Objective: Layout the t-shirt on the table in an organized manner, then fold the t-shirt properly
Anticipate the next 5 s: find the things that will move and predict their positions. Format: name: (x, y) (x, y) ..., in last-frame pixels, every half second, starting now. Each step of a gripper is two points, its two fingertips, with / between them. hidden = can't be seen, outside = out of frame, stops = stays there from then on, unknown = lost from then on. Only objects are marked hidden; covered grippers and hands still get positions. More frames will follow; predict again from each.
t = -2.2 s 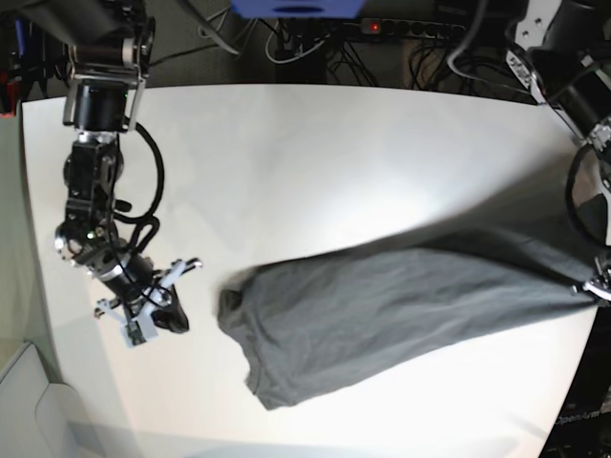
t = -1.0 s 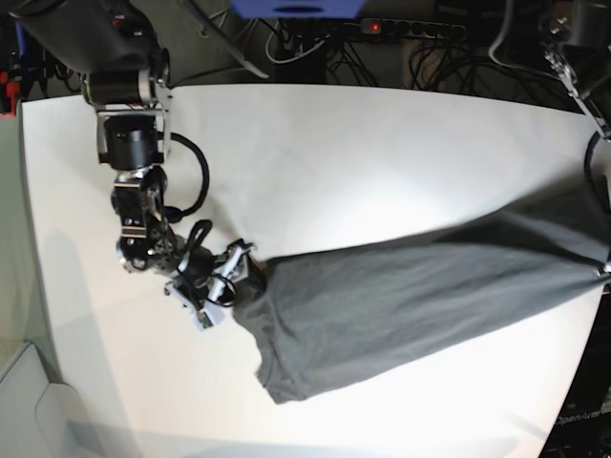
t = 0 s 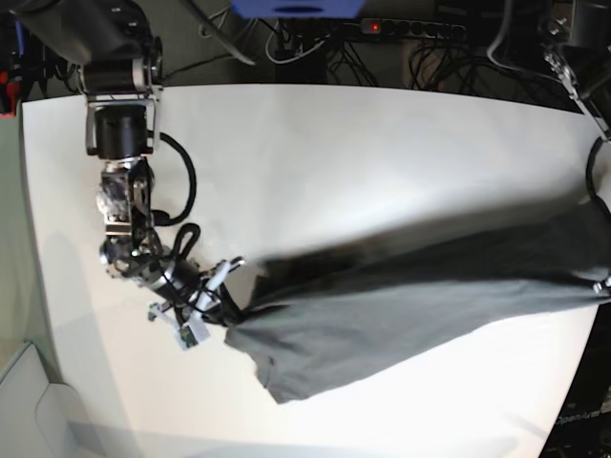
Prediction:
dark grey t-shirt: (418, 300) (418, 328) (359, 363) (310, 399) (317, 343) (324, 287) (321, 302) (274, 390) (285, 342) (298, 297) (305, 273)
robot's left gripper: outside outside (599, 383)/(598, 384) (549, 445)/(548, 446) (524, 401)/(523, 402) (511, 282)/(510, 283) (535, 314)/(534, 315) (489, 438)/(488, 439) outside (499, 320)/(498, 321) (495, 257)/(493, 258)
robot's right gripper: (241, 318)/(238, 319) (194, 407)/(190, 409) (113, 434)/(109, 436) outside (75, 445)/(71, 446) (126, 312)/(123, 314) (70, 349)/(67, 350) (17, 456)/(13, 456) outside (68, 321)/(65, 322) (81, 268)/(78, 268)

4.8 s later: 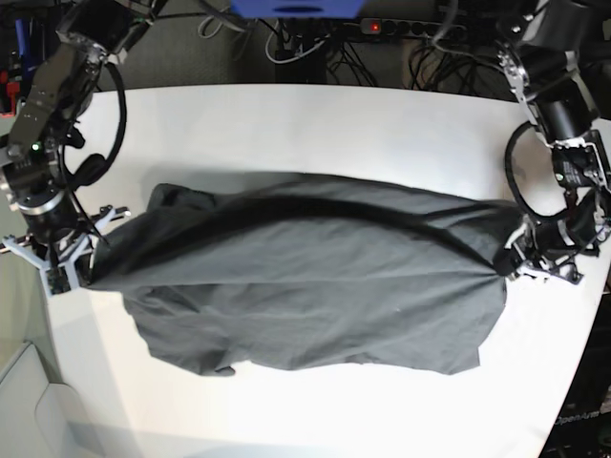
dark grey t-shirt: (308, 275) (303, 271) (302, 268) (296, 263) (298, 258) (310, 217) (313, 207) (314, 206) (316, 204) (317, 204) (308, 210)
robot's left gripper: (500, 277)/(499, 278) (497, 252)/(496, 253) (511, 261)/(488, 269) (497, 327)/(480, 333) (450, 258)/(446, 259) (476, 185)/(473, 185) (505, 245)/(501, 246) (469, 244)/(466, 244) (476, 239)/(473, 240) (476, 240)/(473, 240) (479, 253)/(476, 254)
robot's right gripper: (87, 281)/(84, 282) (84, 236)/(81, 237) (77, 235)/(53, 244) (83, 295)/(81, 296) (149, 237)/(148, 237) (144, 190)/(143, 191) (173, 237)/(172, 238) (176, 318)/(175, 318) (215, 255)/(213, 256) (209, 247)/(208, 248) (187, 285)/(186, 286)

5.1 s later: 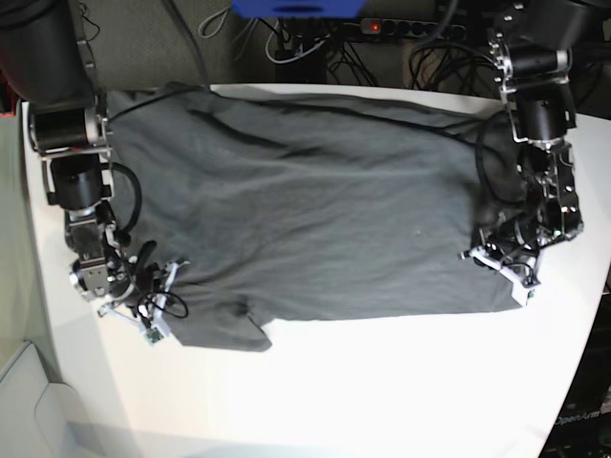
dark grey t-shirt: (306, 211) (304, 214) (304, 221) (304, 234) (302, 240) (302, 242) (299, 272) (295, 271) (291, 270) (288, 270) (286, 269)
robot's left gripper: (477, 259)/(474, 260) (486, 293)/(483, 293) (480, 233)/(476, 233) (462, 289)/(458, 290) (485, 285)/(481, 286) (472, 267)/(468, 268) (439, 318)/(436, 319) (490, 289)/(486, 289) (540, 185)/(509, 192) (503, 208)/(471, 210) (474, 218)/(473, 218)
robot's right gripper: (174, 297)/(173, 298) (130, 341)/(128, 341) (182, 258)/(180, 259) (167, 302)/(166, 303) (137, 307)/(136, 308) (171, 252)/(170, 252) (153, 308)/(152, 308) (121, 314)/(120, 314) (141, 244)/(123, 250) (112, 241)/(92, 246) (108, 191)/(89, 196)

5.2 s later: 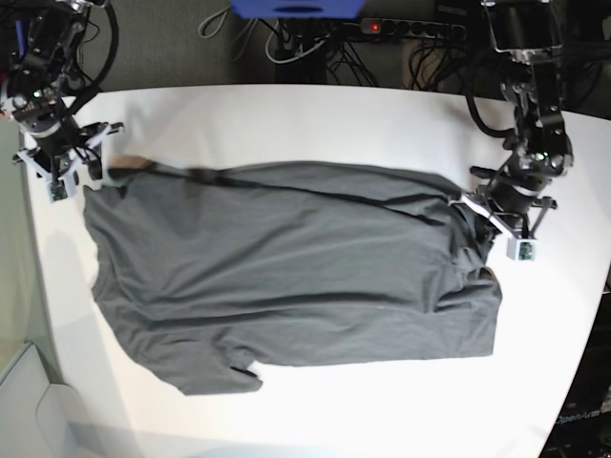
dark grey t-shirt: (284, 268) (285, 272) (285, 272) (285, 272) (285, 272) (289, 292) (293, 295) (297, 293) (300, 292) (302, 293) (305, 282)
robot's left gripper: (480, 236)/(479, 236) (507, 237)/(506, 237) (506, 237)/(505, 237) (505, 236)/(504, 236) (506, 234)/(504, 234) (511, 277)/(509, 277) (503, 270)/(502, 270) (502, 258)/(501, 258) (502, 254)/(501, 254) (500, 246)/(499, 246) (522, 234)/(520, 234)
robot's right gripper: (103, 179)/(84, 184) (95, 184)/(76, 187) (96, 160)/(74, 165) (114, 170)/(89, 178) (114, 185)/(100, 189) (82, 280)/(79, 280) (163, 313)/(160, 314) (128, 267)/(99, 286) (172, 215)/(142, 231) (176, 222)/(175, 223) (160, 183)/(158, 184)

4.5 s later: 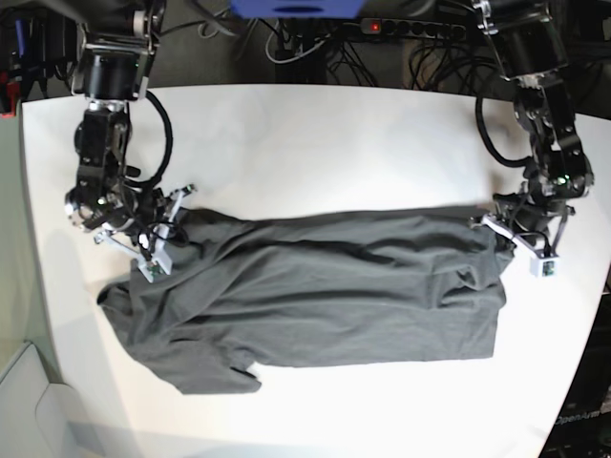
dark grey t-shirt: (302, 293) (305, 282) (320, 255) (322, 246) (322, 243) (322, 243) (322, 243) (320, 243) (316, 242) (312, 237) (310, 235)
robot's left gripper: (500, 246)/(499, 246) (522, 234)/(520, 234) (549, 184)/(548, 184) (560, 163)/(539, 160) (566, 191)/(537, 188) (487, 231)/(460, 232) (493, 214)/(465, 213) (493, 212)/(466, 211) (492, 213)/(465, 213) (493, 215)/(465, 214) (502, 222)/(473, 221)
robot's right gripper: (176, 222)/(175, 223) (160, 183)/(158, 184) (188, 125)/(186, 126) (208, 79)/(193, 97) (121, 144)/(99, 162) (116, 207)/(89, 218) (163, 227)/(132, 237) (159, 226)/(157, 227) (118, 180)/(116, 181) (149, 103)/(142, 106) (74, 129)/(45, 140)

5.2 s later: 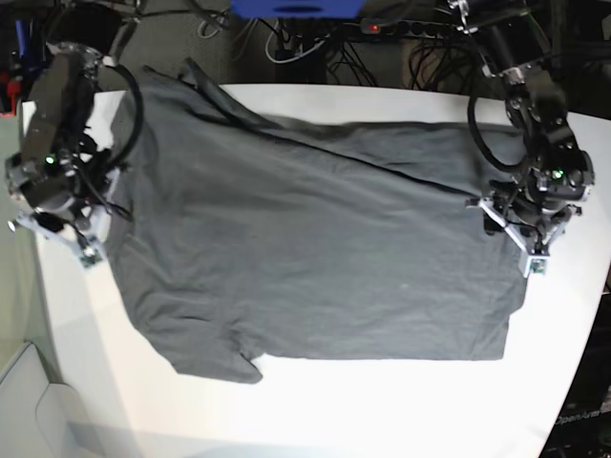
dark grey t-shirt: (310, 235) (307, 247) (304, 260) (300, 267) (300, 267) (300, 267) (300, 267) (296, 262) (298, 263) (304, 270) (305, 272)
robot's left gripper: (518, 231)/(489, 228) (511, 208)/(485, 209) (491, 259)/(465, 263) (509, 310)/(482, 313) (565, 204)/(529, 206) (566, 202)/(530, 203) (565, 202)/(529, 203) (567, 202)/(530, 203) (573, 203)/(537, 204) (572, 203)/(536, 204) (587, 195)/(538, 201)
robot's right gripper: (100, 206)/(79, 215) (177, 210)/(176, 211) (194, 280)/(193, 280) (143, 345)/(142, 346) (129, 247)/(112, 255) (160, 156)/(143, 163) (181, 141)/(179, 142) (265, 99)/(264, 100) (185, 142)/(184, 143) (173, 219)/(172, 220) (134, 270)/(132, 271)

